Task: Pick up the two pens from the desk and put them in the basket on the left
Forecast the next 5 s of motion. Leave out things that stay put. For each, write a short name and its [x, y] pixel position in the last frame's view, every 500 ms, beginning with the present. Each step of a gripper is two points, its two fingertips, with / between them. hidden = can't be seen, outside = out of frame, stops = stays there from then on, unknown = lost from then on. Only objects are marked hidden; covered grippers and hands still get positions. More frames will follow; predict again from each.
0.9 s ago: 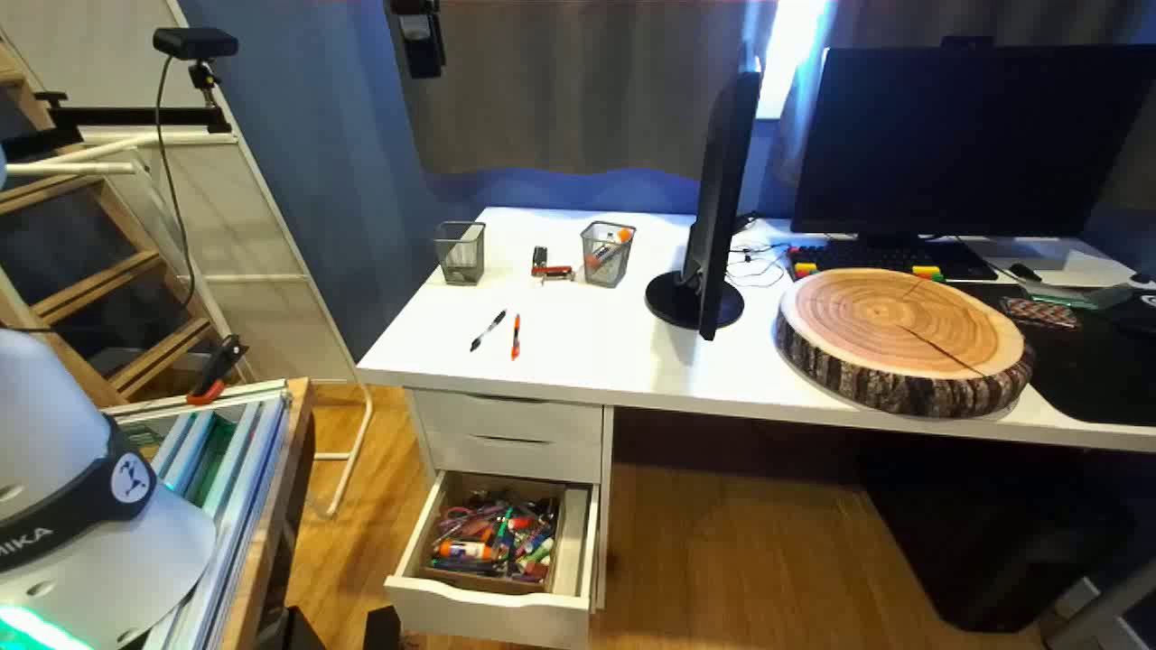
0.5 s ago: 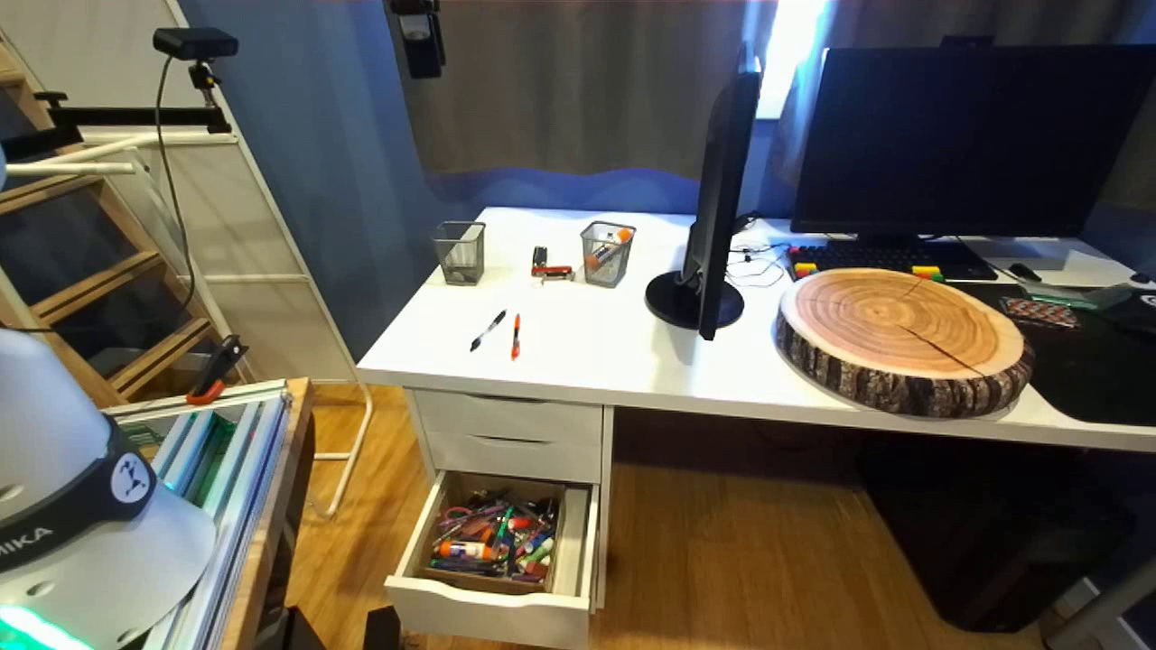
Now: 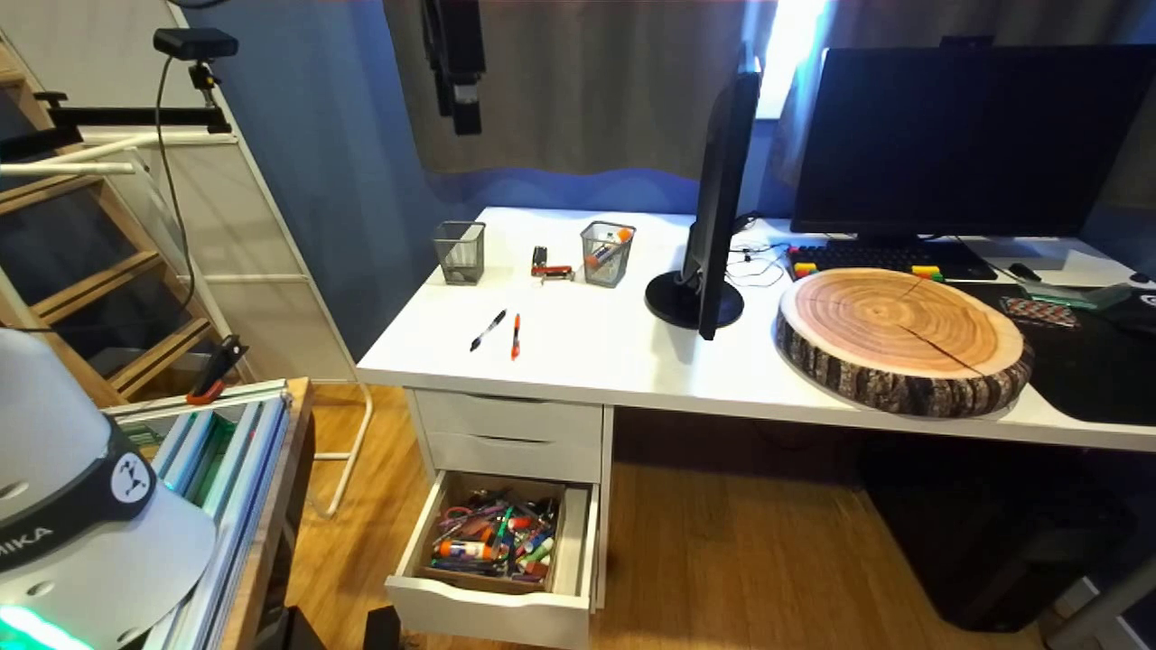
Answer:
black pen: [488, 330] [488, 330] [488, 330] [488, 330] [488, 330] [488, 330] [488, 330] [488, 330] [488, 330] [488, 316] [485, 284]
red pen: [517, 336] [517, 336] [517, 336] [517, 336] [517, 336] [517, 336] [517, 336] [517, 336] [517, 336] [510, 321] [500, 289]
gripper: [472, 131]/[457, 116] [501, 197]/[462, 180] [504, 252]/[457, 237] [508, 255]/[460, 240] [507, 263]/[456, 254] [497, 298]/[447, 290] [513, 300]/[465, 296] [527, 309]/[480, 307] [523, 319]/[482, 318] [515, 320]/[499, 320] [501, 309]/[498, 308]

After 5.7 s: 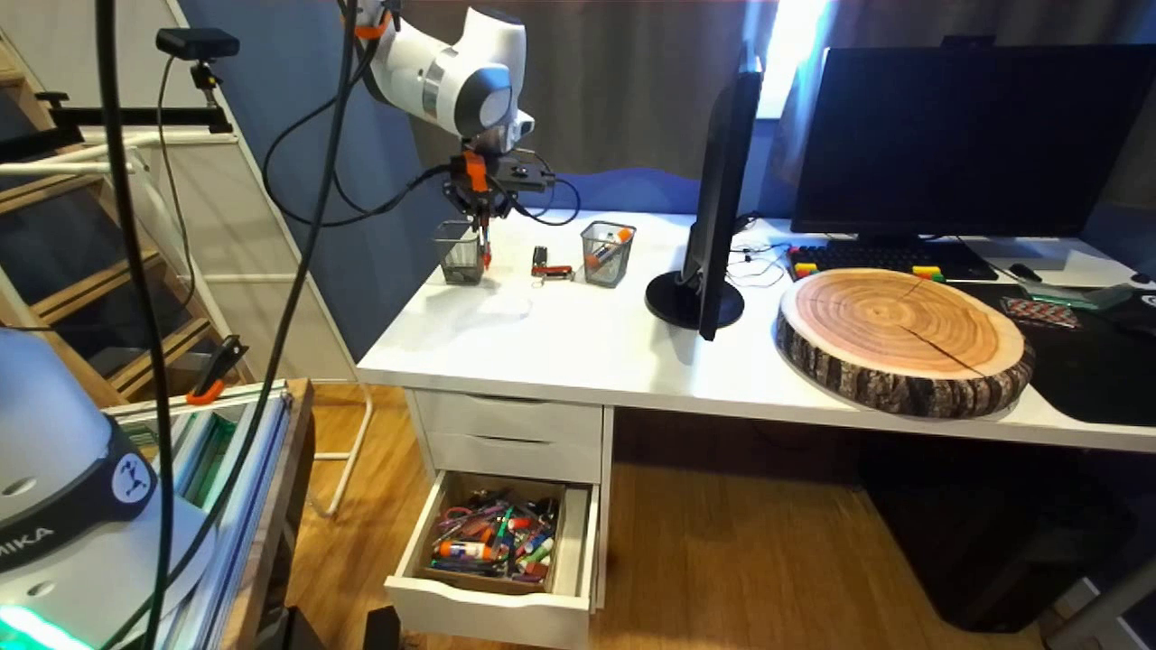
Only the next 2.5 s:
black pen: [480, 242] [466, 198] [462, 205] [461, 238] [462, 255] [462, 255]
red pen: [486, 246] [469, 202] [465, 209] [462, 241] [461, 256] [461, 256]
gripper: [480, 230]/[477, 230] [456, 175]/[453, 175] [445, 175]/[442, 175] [434, 166]/[428, 167] [458, 156]/[431, 158] [480, 147]/[437, 147]

